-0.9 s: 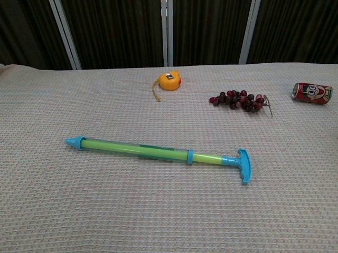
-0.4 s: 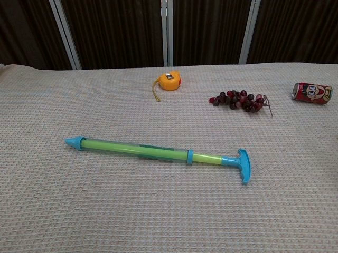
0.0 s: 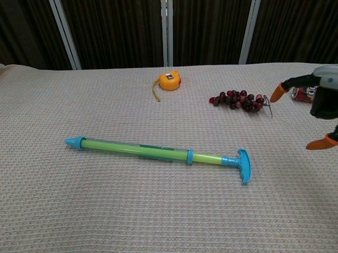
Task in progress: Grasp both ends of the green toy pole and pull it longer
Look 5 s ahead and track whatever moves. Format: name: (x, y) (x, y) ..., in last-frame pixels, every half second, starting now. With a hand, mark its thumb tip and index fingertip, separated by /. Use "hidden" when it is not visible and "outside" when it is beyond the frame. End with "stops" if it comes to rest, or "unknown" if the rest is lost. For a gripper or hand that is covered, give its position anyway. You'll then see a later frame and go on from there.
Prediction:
green and blue toy pole: (158, 153) (158, 153) (158, 153) (158, 153) (160, 154) (163, 159) (165, 160) (166, 160) (166, 160) (167, 159) (167, 155)
left robot hand: outside outside outside outside outside (40, 152)/(60, 117) (61, 162)/(78, 130) (83, 173)/(96, 146) (95, 176)/(105, 155) (100, 174)/(105, 158) (97, 169)/(101, 154)
right robot hand: (307, 147)/(272, 101) (252, 164)/(230, 133) (227, 172)/(214, 152) (234, 169)/(227, 154) (235, 166)/(232, 155) (240, 164)/(238, 154) (244, 162)/(242, 153) (244, 160)/(242, 152) (244, 160)/(243, 151) (246, 158)/(244, 149) (249, 155)/(247, 146)

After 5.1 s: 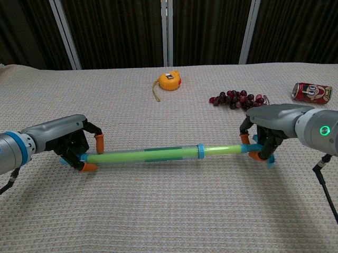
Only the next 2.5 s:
green and blue toy pole: (167, 154) (164, 145) (163, 134) (163, 125) (166, 123) (169, 133)
left robot hand: (96, 168)/(100, 153) (79, 161)/(82, 147) (60, 154)/(62, 140) (42, 148)/(44, 136) (35, 147)/(38, 134) (34, 145)/(42, 131)
right robot hand: (249, 154)/(247, 145) (260, 143)/(259, 134) (275, 129)/(273, 121) (289, 116)/(288, 108) (299, 115)/(293, 99) (305, 135)/(279, 87)

